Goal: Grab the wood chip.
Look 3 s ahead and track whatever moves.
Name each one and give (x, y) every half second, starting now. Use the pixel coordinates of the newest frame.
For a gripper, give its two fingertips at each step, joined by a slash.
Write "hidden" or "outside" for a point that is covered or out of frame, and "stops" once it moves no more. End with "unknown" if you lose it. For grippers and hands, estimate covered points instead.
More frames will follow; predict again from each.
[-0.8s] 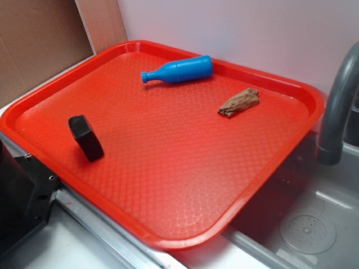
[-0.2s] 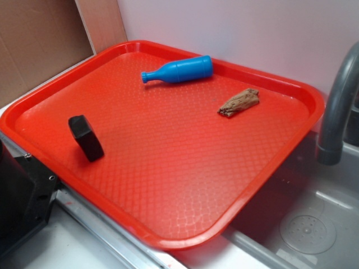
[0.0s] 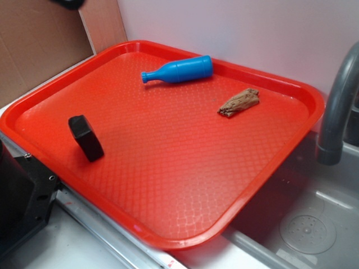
brown wood chip: (239, 102) (239, 102) (239, 102) (239, 102) (245, 104) (238, 94) (202, 57)
robot's right gripper: outside/(71, 2) (136, 24)/(171, 37) (194, 63)/(230, 80) (223, 89)/(257, 106) (235, 100)/(264, 116) (239, 106)/(258, 117) (208, 57)/(227, 66)

